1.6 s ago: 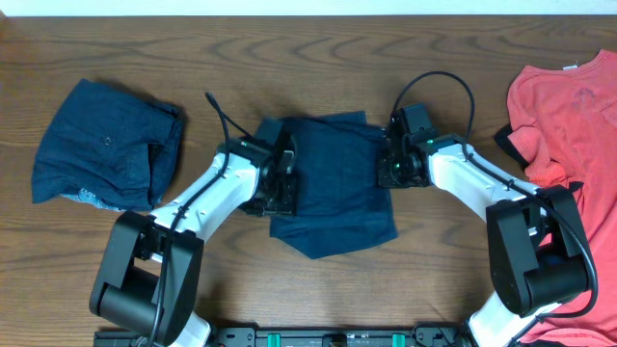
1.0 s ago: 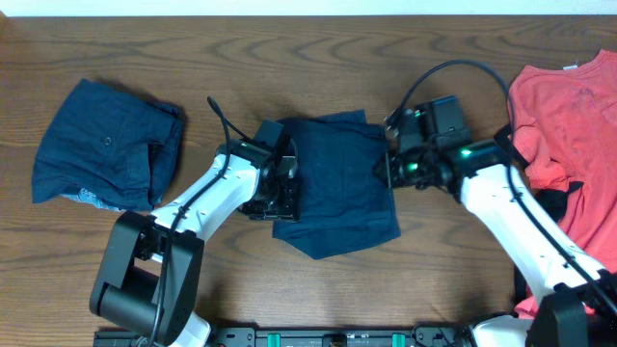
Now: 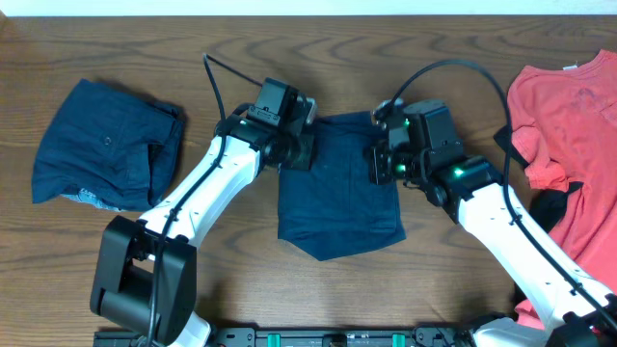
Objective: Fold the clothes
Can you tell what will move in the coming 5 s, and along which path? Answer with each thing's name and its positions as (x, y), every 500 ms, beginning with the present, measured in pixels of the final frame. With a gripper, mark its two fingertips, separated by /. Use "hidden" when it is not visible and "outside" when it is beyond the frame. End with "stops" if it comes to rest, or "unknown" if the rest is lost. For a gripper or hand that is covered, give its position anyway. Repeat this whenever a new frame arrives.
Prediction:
folded navy shorts: (339, 184) (339, 184) (340, 183) (341, 181) (342, 180) (343, 185) (345, 189) (342, 186) (327, 175) (325, 175) (322, 174)
robot's left gripper: (306, 149)/(319, 152) (287, 146)/(312, 150) (265, 146)/(304, 153) (267, 170)/(287, 173) (271, 176)/(297, 179) (270, 176)/(299, 180) (291, 198)/(318, 201) (297, 224)/(308, 220) (260, 169)/(271, 163) (252, 197)/(280, 184) (257, 220)/(291, 198)
robot's right gripper: (365, 152)/(365, 152) (386, 155)/(386, 155) (396, 165)/(399, 165) (382, 197)/(382, 197) (397, 187)/(397, 187) (404, 197)/(404, 197) (387, 210)/(387, 210) (402, 168)/(404, 169) (406, 159)/(408, 159) (381, 173)/(383, 173) (378, 173)/(380, 173)

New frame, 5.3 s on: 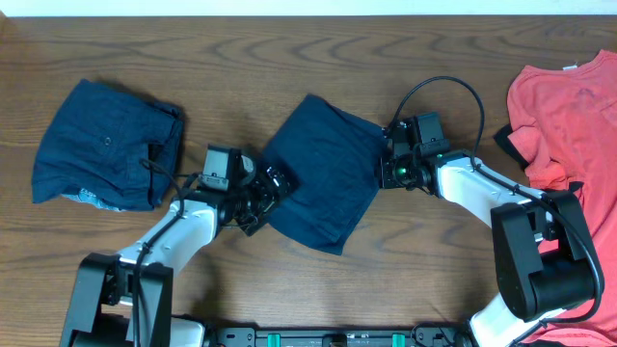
folded navy shorts: (321, 173) (317, 184) (310, 192) (308, 186) (303, 176) (297, 166) (210, 123) (120, 135) (106, 143) stops
robot's left gripper: (272, 214)/(299, 186) (280, 216)/(280, 216) (258, 214)/(280, 202) (262, 222)/(291, 201) (300, 192)/(312, 179) (302, 193)/(303, 192) (206, 120)/(207, 119) (82, 150)/(82, 131) (71, 225)/(59, 189) (62, 148)/(62, 147) (103, 150)/(105, 148)
robot's right gripper: (377, 173)/(379, 173) (380, 184)/(384, 183) (347, 191)/(351, 190) (352, 200)/(354, 199) (353, 199)/(355, 199) (355, 205)/(357, 205) (363, 158)/(368, 157) (364, 158)/(367, 157) (364, 157)/(367, 156) (365, 152)/(369, 151) (367, 153)/(371, 152)

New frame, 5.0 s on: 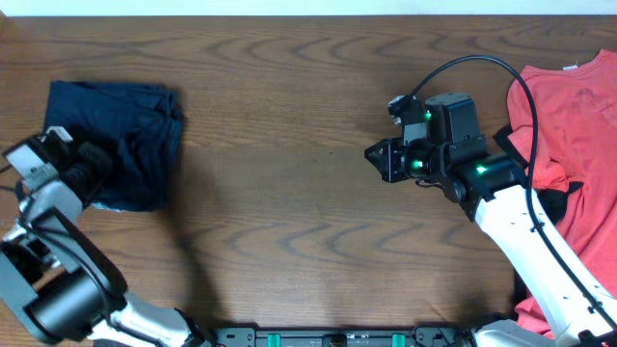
robot's left gripper: (103, 150)/(105, 148) (120, 151)/(137, 136) (199, 165)/(246, 174) (180, 198)/(237, 209) stops
robot's right gripper: (367, 153)/(371, 152) (368, 154)/(371, 153) (369, 162)/(374, 160) (376, 187)/(423, 164) (376, 202)/(422, 178) (385, 171)/(436, 136) (398, 209)/(446, 179) (400, 219)/(446, 191) stops

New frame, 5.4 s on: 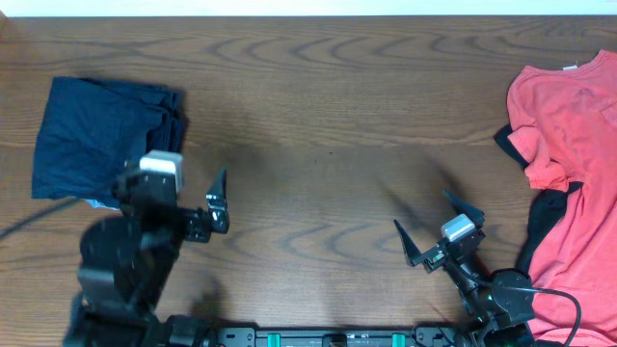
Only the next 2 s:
robot's left gripper: (161, 160)/(224, 170) (160, 188)/(218, 193) (169, 195)/(223, 200) (178, 193)/(229, 198) (178, 193)/(229, 198)

